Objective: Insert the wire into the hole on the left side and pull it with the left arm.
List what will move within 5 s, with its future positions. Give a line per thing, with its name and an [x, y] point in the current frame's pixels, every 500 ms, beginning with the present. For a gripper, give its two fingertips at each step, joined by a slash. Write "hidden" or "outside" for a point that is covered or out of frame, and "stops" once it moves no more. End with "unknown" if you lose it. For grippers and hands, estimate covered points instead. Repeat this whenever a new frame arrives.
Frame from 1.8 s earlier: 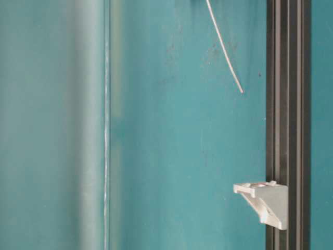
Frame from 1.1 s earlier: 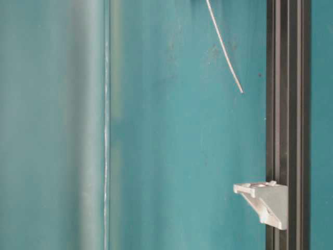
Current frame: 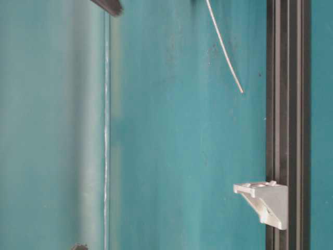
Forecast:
thin white wire: [223, 47] [223, 47] [223, 47] [223, 47] [223, 54] [195, 52] [162, 48] [132, 39] [130, 27] [161, 30] [205, 44]
left gripper: [82, 246]/[91, 249] [101, 241]/[113, 249] [108, 238]/[125, 249] [108, 236]/[127, 249] [108, 237]/[128, 249] [103, 233]/[121, 246] [96, 228]/[112, 240] [94, 225]/[109, 237] [116, 233]/[129, 244] [155, 236]/[167, 249] [198, 230]/[214, 249]
right gripper: [118, 13]/[138, 0] [159, 36]/[183, 21] [186, 43]/[214, 29] [199, 47]/[229, 35] [213, 45]/[223, 41] [188, 36]/[193, 34] [153, 27]/[158, 25] [122, 11]/[126, 9] [122, 1]/[126, 0] [156, 1]/[161, 0] [201, 7]/[206, 6]

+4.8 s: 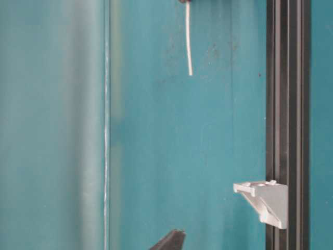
thin white wire: [188, 38] [233, 55] [247, 62] [257, 68] [262, 74] [263, 79] [262, 85] [264, 100] [262, 111] [265, 125] [269, 140]
left gripper: [180, 232]/[193, 249] [230, 228]/[250, 249] [238, 228]/[264, 249] [240, 227]/[269, 249] [239, 225]/[271, 249] stops
right gripper: [184, 1]/[189, 0] [230, 18]/[236, 17] [244, 29]/[251, 28] [254, 36]/[261, 35] [259, 42]/[266, 41] [261, 48]/[268, 46] [260, 54]/[268, 52] [262, 71]/[269, 69] [260, 83]/[267, 81] [264, 98]/[271, 97] [269, 113]/[276, 112]

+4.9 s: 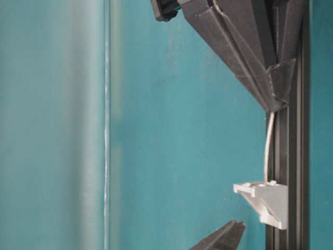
thin white wire: [268, 137] [270, 154] [267, 171] [264, 188] [262, 202] [261, 206] [260, 206] [262, 202] [262, 201] [267, 185] [274, 160]
left gripper: [239, 222]/[271, 249] [239, 222]/[271, 249] [240, 223]/[272, 249] [240, 223]/[273, 249] [241, 223]/[274, 249] [239, 222]/[274, 249] [248, 217]/[284, 248] [257, 232]/[269, 235] [259, 234]/[270, 236] outside outside
right gripper: [268, 111]/[276, 110] [269, 128]/[276, 127] [267, 144]/[274, 143] [264, 160]/[271, 160] [262, 174]/[269, 174] [262, 179]/[269, 179] [262, 179]/[269, 179] [261, 180]/[268, 180] [261, 176]/[273, 178] [257, 164]/[275, 165] [249, 146]/[274, 147]

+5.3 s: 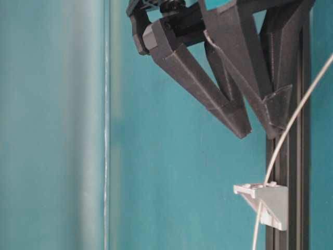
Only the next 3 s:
thin white wire: [279, 146] [279, 142] [281, 149] [280, 155] stops
right gripper: [245, 135]/[274, 137] [245, 135]/[274, 136] [245, 135]/[275, 136] [246, 135]/[275, 136] [230, 135]/[258, 135] [196, 125]/[220, 125] [174, 117]/[195, 117]

